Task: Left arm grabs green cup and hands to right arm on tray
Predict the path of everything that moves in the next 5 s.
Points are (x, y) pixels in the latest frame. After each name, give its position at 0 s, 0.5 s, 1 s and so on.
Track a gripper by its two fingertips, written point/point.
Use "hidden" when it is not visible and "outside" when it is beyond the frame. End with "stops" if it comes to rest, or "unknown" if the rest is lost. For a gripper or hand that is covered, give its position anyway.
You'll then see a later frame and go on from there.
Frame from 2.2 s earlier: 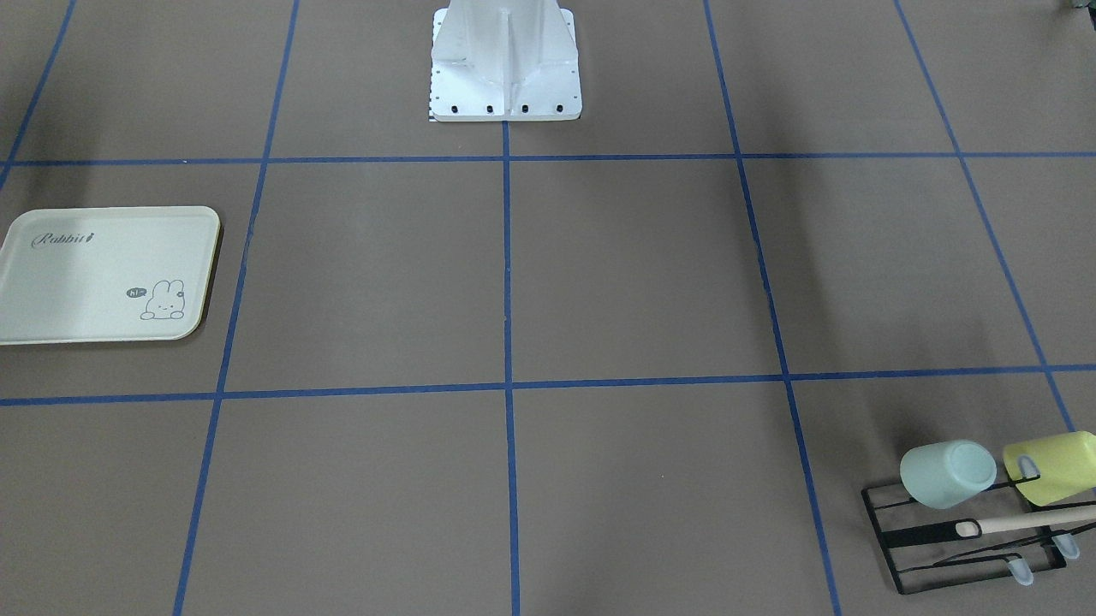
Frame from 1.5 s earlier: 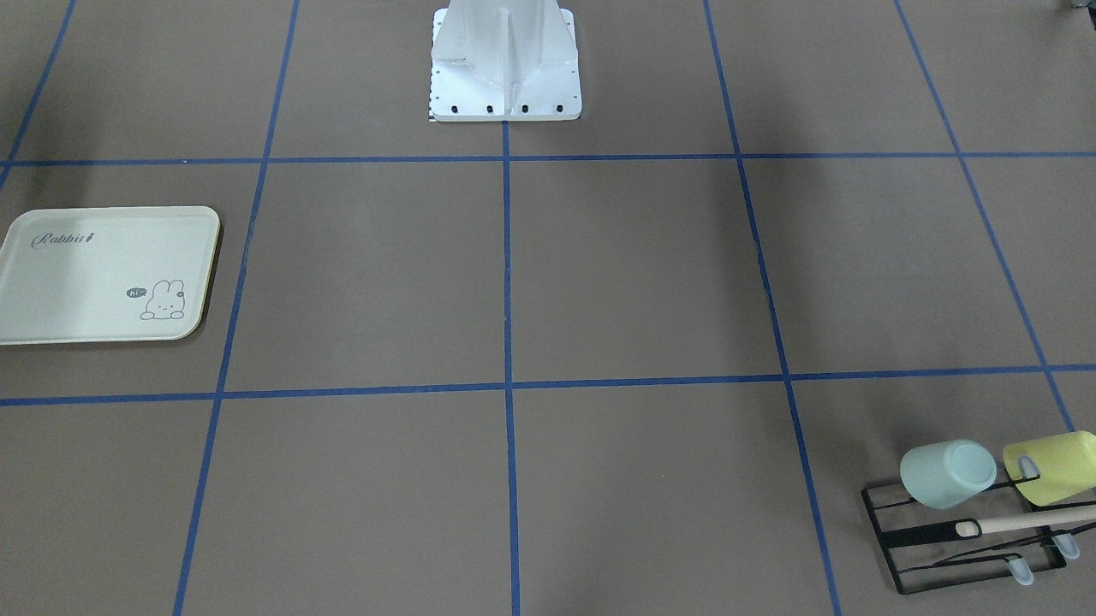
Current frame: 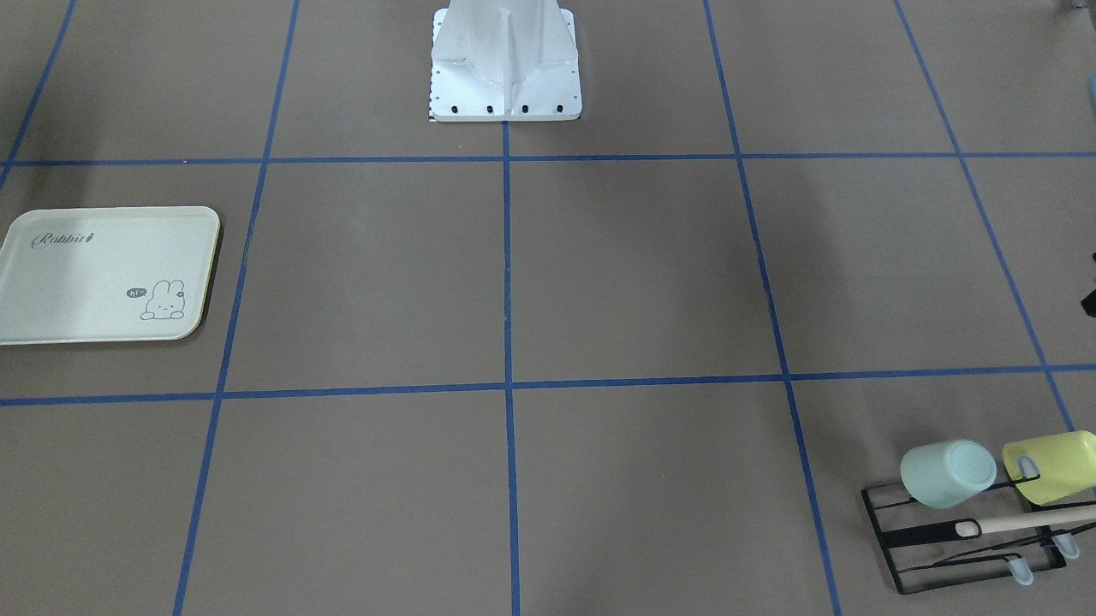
pale green cup: (947, 474) (947, 474) (947, 474) (947, 474) (947, 474) (947, 474) (947, 474) (947, 474) (949, 477) (961, 470) (975, 462)
robot's left gripper: outside outside/(1036, 372) (1039, 450)/(957, 434) (1016, 471)/(937, 455) (998, 474)/(921, 459) (994, 473)/(917, 458) (996, 475)/(920, 460) (1004, 478)/(926, 464) (993, 480)/(932, 469) (990, 479)/(935, 468) (1003, 466)/(944, 452)

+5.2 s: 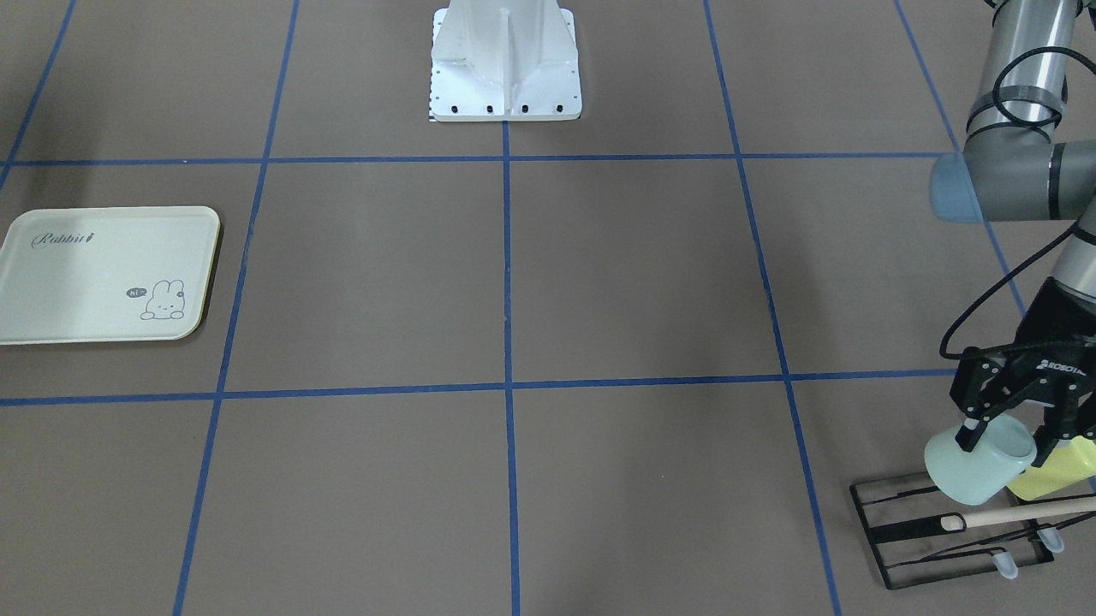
pale green cup: (980, 459) (926, 425) (872, 392) (786, 327) (664, 227) (564, 141) (538, 100) (511, 60) (504, 50) (505, 52) (498, 30)
robot's left gripper: (1022, 462)/(961, 447) (1044, 446)/(980, 431) (983, 411)/(928, 394) (822, 343)/(783, 311) (691, 246)/(665, 197) (592, 171)/(571, 111) (558, 122)/(541, 49) (542, 92)/(528, 8) (541, 91)/(528, 7) (542, 100)/(529, 20) (538, 85)/(528, 4)
robot's right gripper: outside outside outside outside outside (41, 159)/outside (144, 129)/(101, 183) (220, 111)/(175, 166) (248, 51)/(207, 127) outside/(258, 73) outside/(315, 21)

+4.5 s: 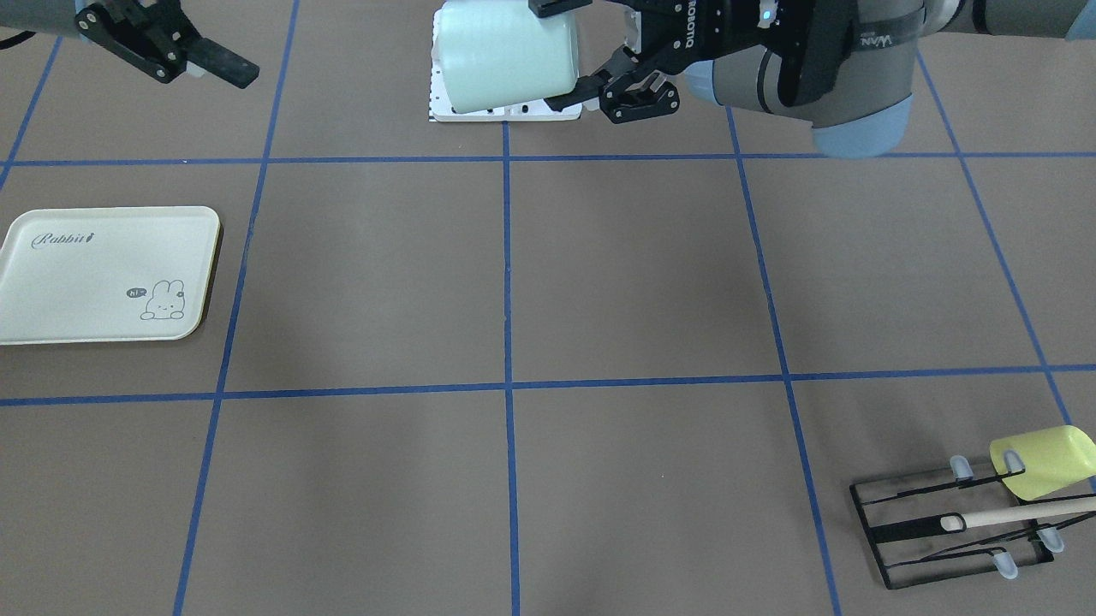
pale green cup: (505, 53) (498, 31) (490, 15) (481, 13) (472, 8) hidden hidden hidden hidden hidden hidden
robot's left gripper: (542, 100)/(529, 20) (539, 86)/(528, 6) (519, 53)/outside (511, 56)/outside (506, 53)/outside (487, 34)/outside (470, 19)/outside (468, 12)/outside stops
robot's right gripper: outside/(255, 76) outside/(313, 23) outside/(357, 0) outside outside outside outside outside outside stops

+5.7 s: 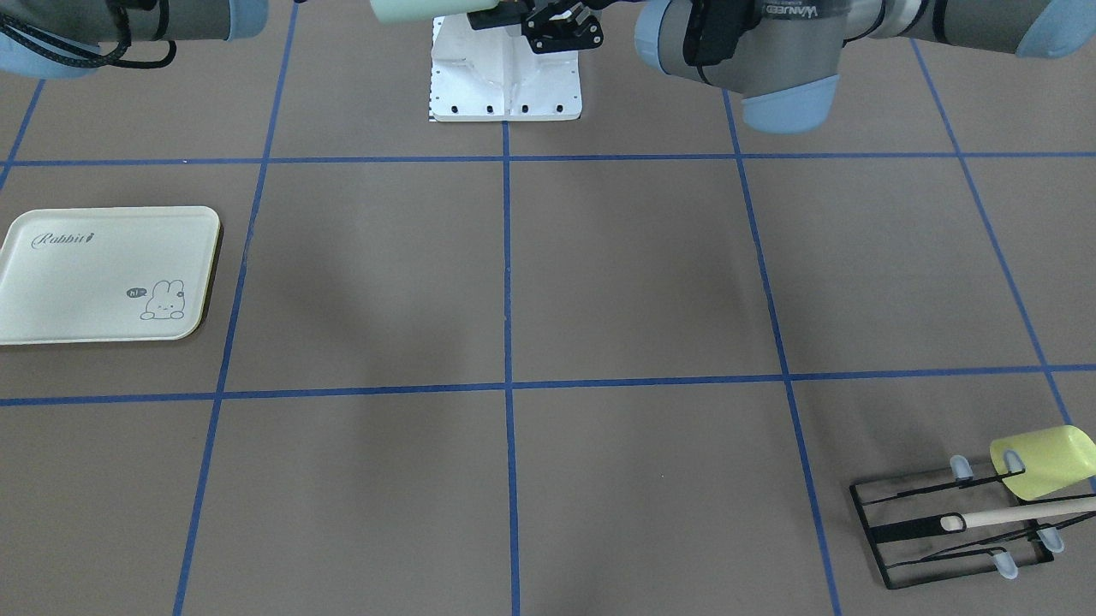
pale green cup: (428, 2) (392, 42) (356, 82) (305, 128) (194, 195) (82, 262) (31, 285) (10, 286) (12, 286) (24, 286) (38, 285)
robot's left gripper: (465, 14)/outside (473, 44)/outside (477, 67)/outside (492, 97)/outside (548, 195)/(504, 122) (654, 284)/(594, 244) (866, 325)/(802, 295) (1026, 295)/(960, 269) outside/(1062, 240) outside outside
robot's right gripper: outside outside outside (322, 112)/(320, 116) (201, 229)/(198, 231) (90, 269)/(87, 270) (36, 277)/(32, 278) (15, 274)/(11, 275) (15, 272)/(11, 273) (35, 271)/(31, 272) (75, 278)/(71, 279)

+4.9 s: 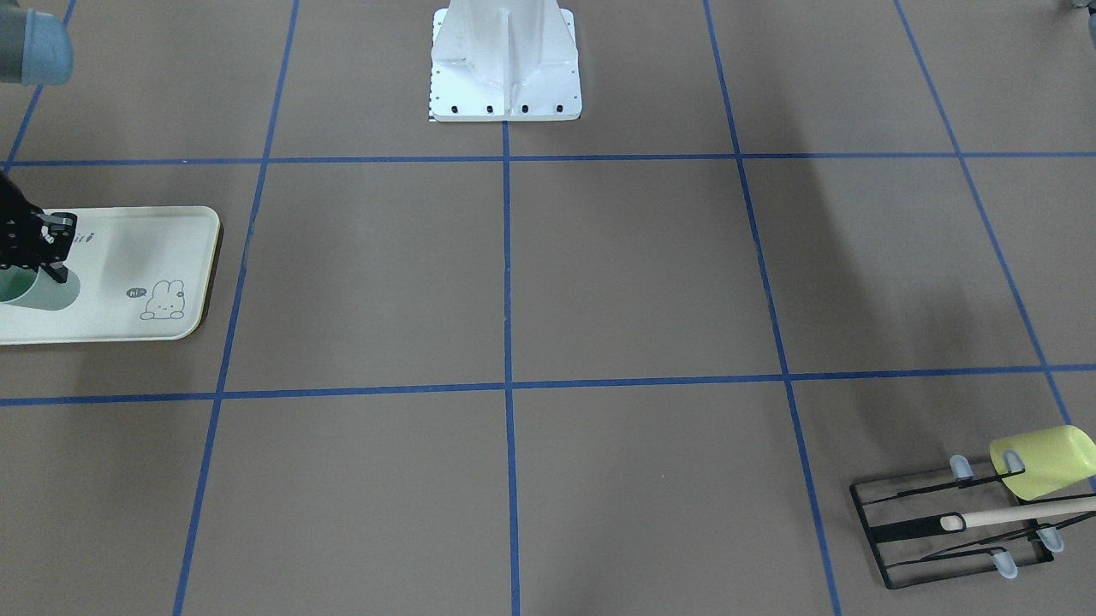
pale green cup: (34, 286) (55, 282) (72, 280) (83, 284) stops
robot's right gripper: (66, 277)/(61, 278) (101, 279)/(97, 279) (109, 280)/(101, 280) (138, 274)/(87, 278) (74, 254)/outside outside outside outside outside stops

